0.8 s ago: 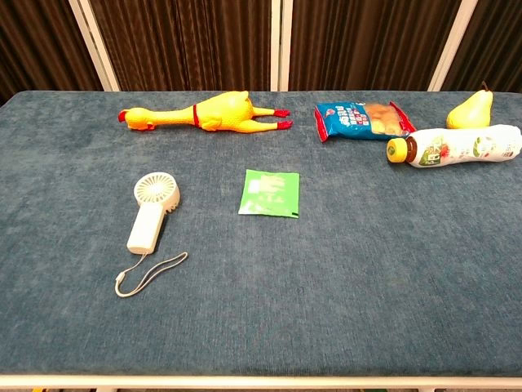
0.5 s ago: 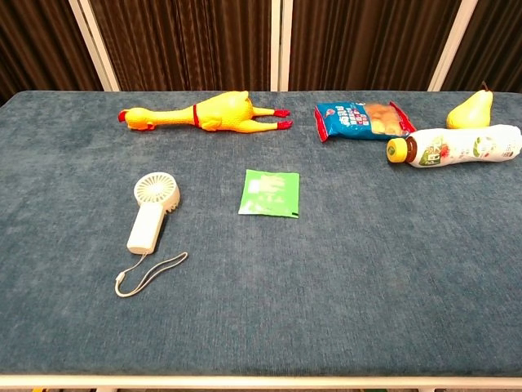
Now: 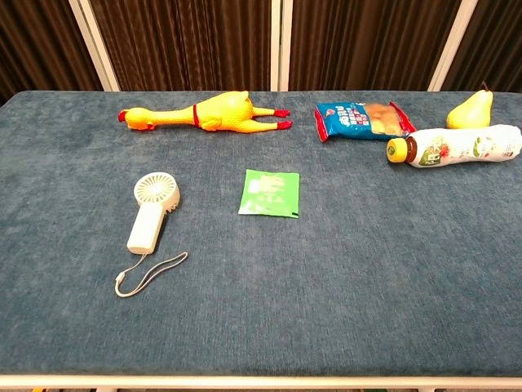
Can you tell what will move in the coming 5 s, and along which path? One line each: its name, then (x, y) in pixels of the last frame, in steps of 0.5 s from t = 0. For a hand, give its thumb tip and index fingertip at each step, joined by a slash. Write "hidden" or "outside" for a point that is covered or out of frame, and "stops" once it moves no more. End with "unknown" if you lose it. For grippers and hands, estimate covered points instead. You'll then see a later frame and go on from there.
five-fingered robot hand: outside outside (0, 219)/(42, 168) (41, 238)/(86, 190) (86, 241)/(128, 194) (101, 249)/(141, 205) (104, 246)/(144, 204) (109, 247)/(148, 206) (109, 252)/(149, 208) (101, 236)/(140, 190) outside

